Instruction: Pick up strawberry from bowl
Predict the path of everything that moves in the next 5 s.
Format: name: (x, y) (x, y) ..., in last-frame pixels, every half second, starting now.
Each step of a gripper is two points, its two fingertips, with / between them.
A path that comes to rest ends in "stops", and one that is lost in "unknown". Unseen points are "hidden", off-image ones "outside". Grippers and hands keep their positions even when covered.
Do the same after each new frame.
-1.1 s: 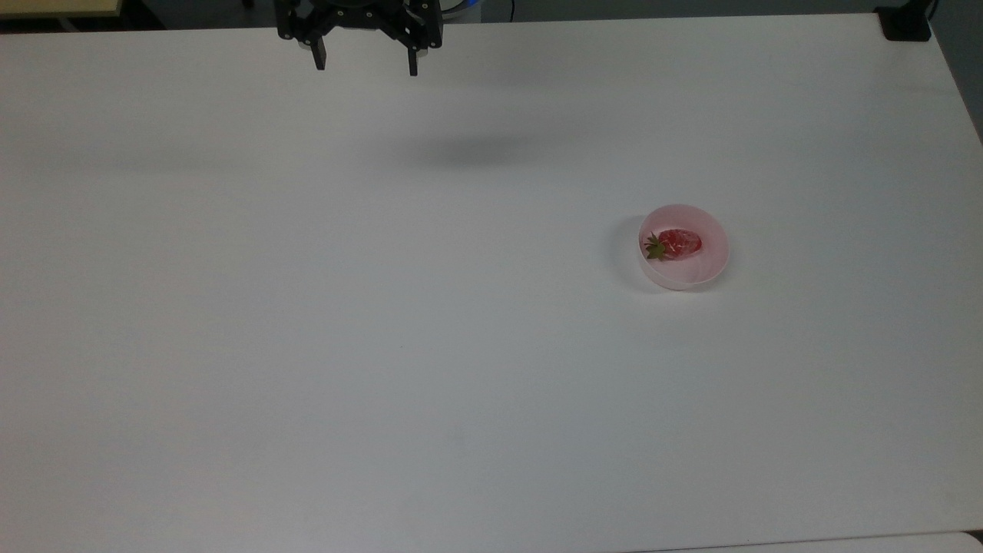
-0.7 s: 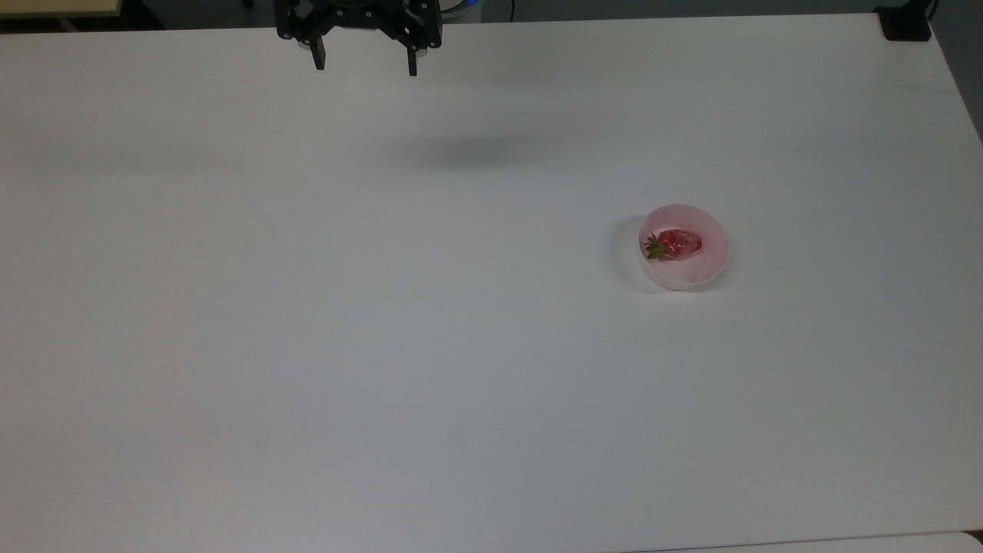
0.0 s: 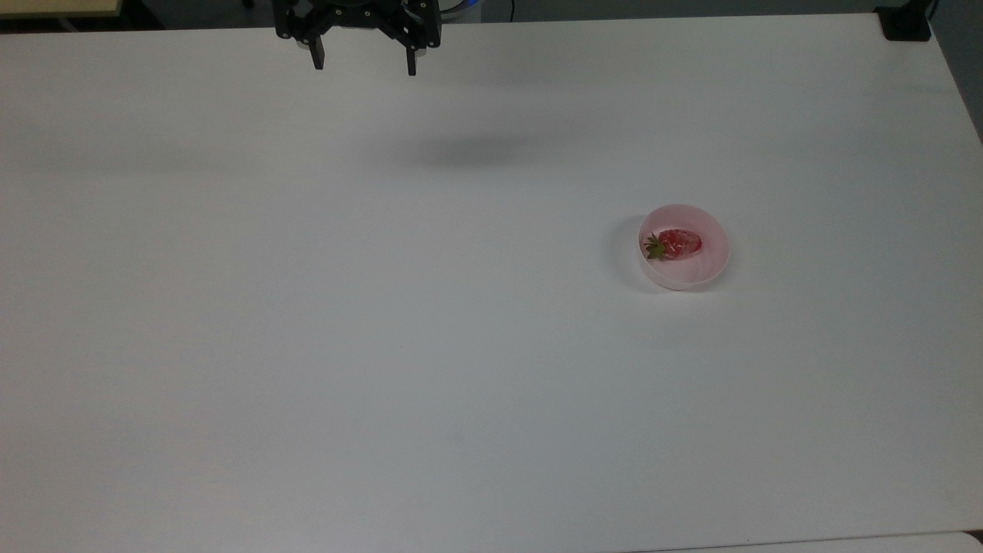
red strawberry: (673, 244) (673, 244) (673, 244) (673, 244) (672, 245) (671, 247) (670, 245) (675, 228) (674, 216) (667, 200) hidden
gripper: (324, 65)/(408, 71) (354, 106)/(438, 108) (542, 174)/(619, 162) (658, 239)/(722, 228) (662, 256)/(716, 247) (643, 265)/(697, 255) (646, 263)/(694, 252) (662, 258)/(682, 252) (660, 252)/(677, 247) (652, 239)/(667, 234) (623, 240)/(639, 236)

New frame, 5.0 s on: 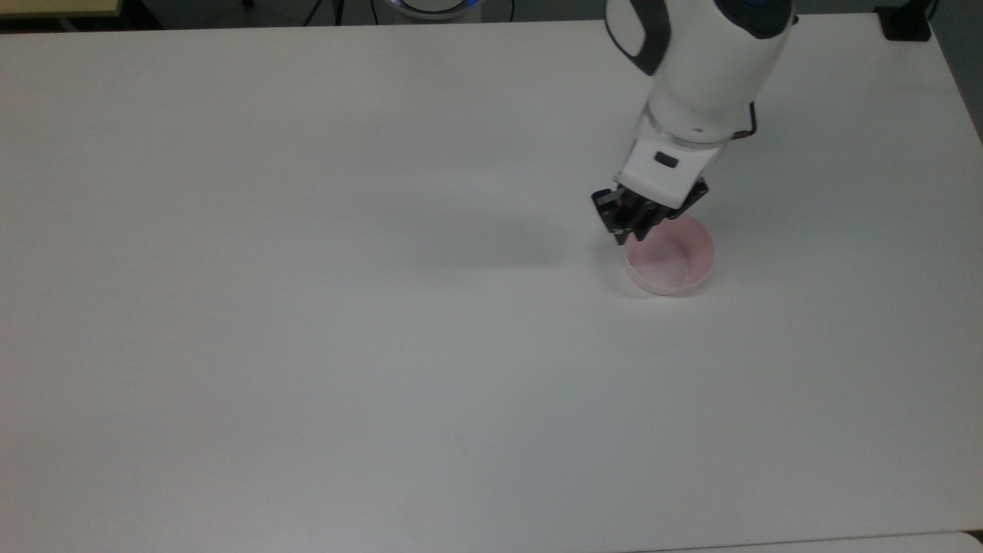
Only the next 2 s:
gripper: (619, 240)/(636, 236) (448, 272)/(465, 269) (429, 290)/(452, 286) (394, 246)/(468, 240) (304, 19)/(389, 16)

